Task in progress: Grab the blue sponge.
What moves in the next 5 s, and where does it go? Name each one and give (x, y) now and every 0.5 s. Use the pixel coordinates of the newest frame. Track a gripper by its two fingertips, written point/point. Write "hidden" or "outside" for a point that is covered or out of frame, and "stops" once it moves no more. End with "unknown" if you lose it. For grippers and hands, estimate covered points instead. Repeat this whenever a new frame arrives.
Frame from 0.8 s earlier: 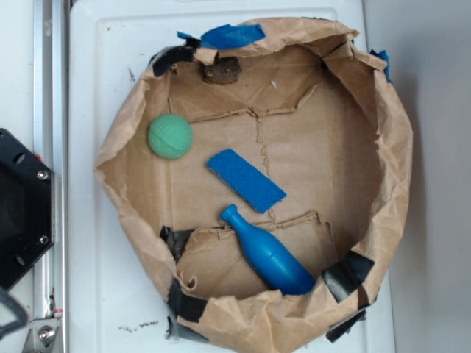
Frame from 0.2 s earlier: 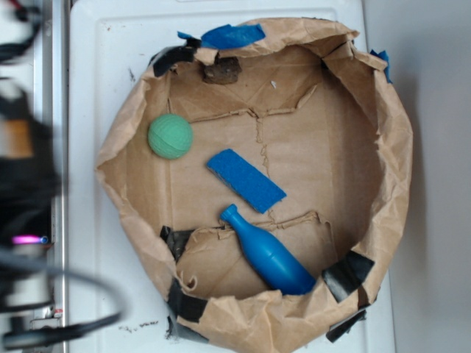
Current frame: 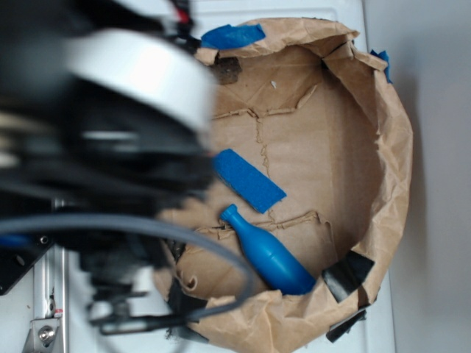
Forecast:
blue sponge: (246, 181) hidden hidden hidden hidden hidden hidden (246, 181) (256, 181) stops
green ball: hidden hidden hidden hidden hidden (171, 136) (171, 136) (171, 136) (173, 138) (186, 151) (196, 163)
black robot gripper: (144, 195)/(155, 129) (211, 198)/(225, 132) (244, 196)/(260, 132) (269, 195)/(288, 135) (250, 191)/(276, 138) (241, 191)/(268, 141) (239, 191)/(266, 141) (227, 178)/(262, 133) (241, 185)/(272, 146) (245, 189)/(270, 160) (248, 193)/(268, 169)

